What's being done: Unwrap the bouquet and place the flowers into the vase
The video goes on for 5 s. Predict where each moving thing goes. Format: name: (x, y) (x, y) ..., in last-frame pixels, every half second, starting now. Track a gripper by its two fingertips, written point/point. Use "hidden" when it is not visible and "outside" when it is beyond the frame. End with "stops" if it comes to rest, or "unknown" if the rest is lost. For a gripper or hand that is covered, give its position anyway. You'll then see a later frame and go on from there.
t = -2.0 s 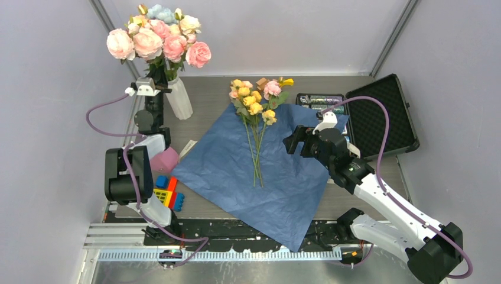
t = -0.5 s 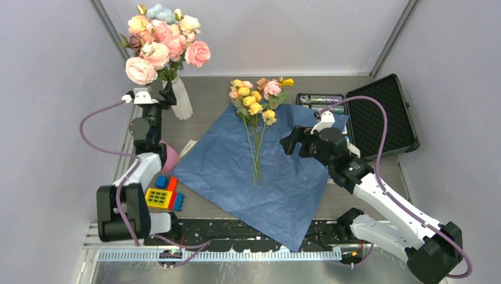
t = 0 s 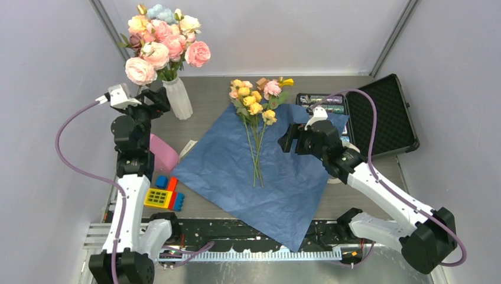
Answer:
peach rose stem: (247, 124) (247, 124) (247, 124) (247, 124) (247, 124) (245, 124) (236, 121) (224, 121) (212, 128) (211, 132) (196, 104)
robot's left gripper: (143, 94)/(163, 87) (158, 126)/(178, 121) (163, 132)/(184, 130) (165, 133)/(187, 131) (166, 133)/(187, 132) (167, 133)/(188, 132) (183, 137)/(200, 133) (205, 134)/(213, 126) (210, 125)/(213, 120) (212, 124)/(213, 124) (202, 117)/(203, 118)
robot's right gripper: (279, 141)/(297, 141) (266, 150)/(282, 150) (243, 153)/(255, 151) (245, 144)/(254, 142) (245, 135)/(252, 133) (246, 133)/(246, 133) (238, 132)/(238, 132) (233, 136)/(233, 136) (226, 148)/(226, 148) (227, 151)/(227, 151) (236, 150)/(247, 142)

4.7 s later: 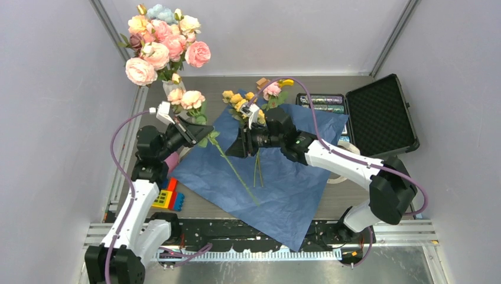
peach rose stem: (210, 133) (189, 92) (170, 55) (167, 38) (164, 38) (162, 43) (163, 46) (159, 48) stops
pale pink rose stem: (153, 68) (153, 68) (153, 68) (153, 67) (151, 67) (149, 68) (149, 68) (145, 68) stops
robot's left gripper: (211, 127)/(212, 127) (200, 107)/(201, 107) (180, 62)/(181, 63) (176, 33)/(177, 34) (171, 32)/(173, 32) (170, 40)/(171, 41) (172, 47)/(173, 47) (166, 48)/(167, 49) (164, 48)/(165, 49) (161, 44)/(163, 45) (161, 44)/(162, 44)
robot's right gripper: (226, 153)/(230, 149) (246, 143)/(260, 137) (276, 132)/(292, 130) (280, 131)/(296, 130) (282, 131)/(298, 130) (283, 130)/(299, 129) stops

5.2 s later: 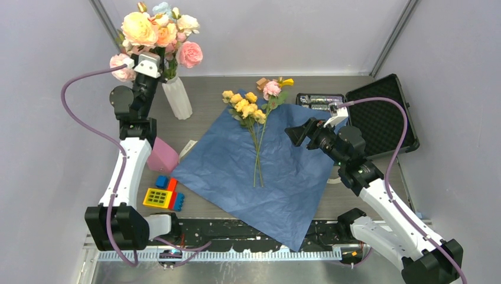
peach rose stem: (155, 49) (153, 51) (151, 43) (150, 42) (149, 43) (149, 48) (155, 60) (164, 74) (169, 81) (183, 93) (188, 97)
robot's left gripper: (161, 45)/(163, 45) (160, 48)/(162, 49) (159, 43)/(160, 44) (158, 44)/(159, 44) (158, 45)/(160, 45) (159, 47)/(161, 48) (159, 57)/(167, 60) (158, 71)/(171, 74) (159, 77)/(172, 80) (164, 81)/(173, 82) (165, 87)/(174, 88)

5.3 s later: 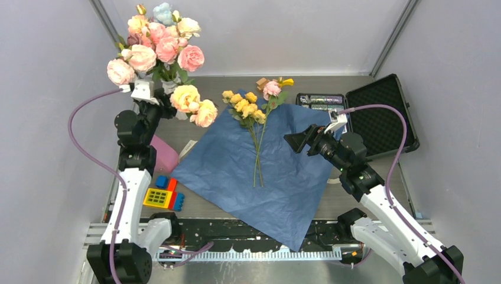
peach rose stem: (187, 97) (186, 96) (186, 97) (186, 97) (186, 97) (186, 97) (186, 97) (188, 95) (193, 95) (198, 99) (195, 106)
pink rose stem: (265, 122) (265, 122) (265, 122) (265, 122) (265, 122) (267, 121) (270, 121) (265, 96) (238, 73) (201, 78) (197, 76)
robot's left gripper: (163, 89)/(176, 91) (160, 112)/(175, 112) (172, 147)/(187, 144) (182, 151)/(197, 150) (182, 151)/(198, 150) (182, 152)/(198, 151) (178, 152)/(195, 151) (163, 120)/(182, 118) (203, 98)/(215, 99) (214, 81)/(222, 88) (214, 82)/(217, 85)
robot's right gripper: (285, 136)/(299, 135) (284, 137)/(297, 136) (270, 148)/(286, 149) (260, 143)/(271, 145) (261, 135)/(268, 137) (262, 132)/(267, 133) (269, 133)/(269, 133) (276, 111)/(276, 112) (246, 113)/(246, 113) (222, 126)/(223, 125) (221, 127)/(222, 126)

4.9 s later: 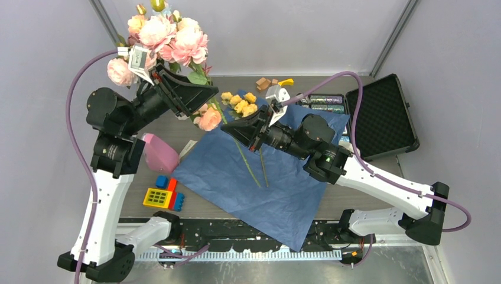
pink rose stem: (198, 76) (196, 75) (147, 65) (140, 58) (145, 39) (140, 24) (127, 18) (124, 20) (126, 28) (133, 35) (137, 38)
robot's left gripper: (212, 81)/(217, 86) (212, 83)/(213, 83) (177, 76)/(178, 77) (158, 79)/(159, 79) (157, 39)/(159, 40) (142, 11)/(144, 11) (135, 5)/(136, 5) (135, 11)/(136, 12) (138, 21)/(139, 21) (145, 31)/(147, 31) (149, 37)/(151, 37)
robot's right gripper: (222, 126)/(222, 125) (220, 128)/(222, 125) (236, 122)/(253, 105) (263, 105)/(286, 97) (265, 109)/(287, 102) (269, 111)/(291, 104) stops

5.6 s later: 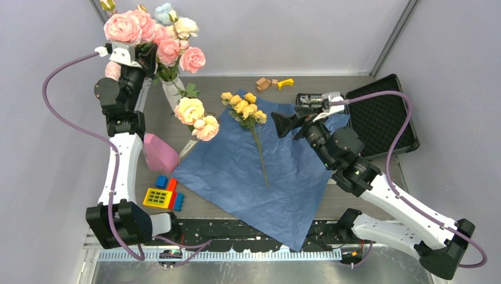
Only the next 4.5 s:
peach rose stem: (191, 109) (191, 109) (185, 115) (178, 123) (173, 125) (174, 117) stops
pink rose stem: (142, 42) (146, 44) (148, 47) (149, 49) (151, 50) (153, 49) (158, 54) stops
robot's left gripper: (153, 43)/(154, 44) (156, 46)/(157, 46) (158, 49)/(159, 49) (161, 53)/(162, 53) (158, 55)/(164, 56) (155, 55)/(168, 59) (147, 55)/(167, 61) (131, 62)/(162, 70) (115, 92)/(148, 89) (111, 119)/(140, 109)
robot's right gripper: (273, 112)/(294, 106) (272, 113)/(294, 107) (272, 114)/(293, 108) (272, 115)/(293, 109) (273, 116)/(294, 109) (273, 116)/(294, 109) (271, 117)/(292, 110) (270, 118)/(290, 111) (268, 116)/(289, 112) (254, 144)/(273, 139)

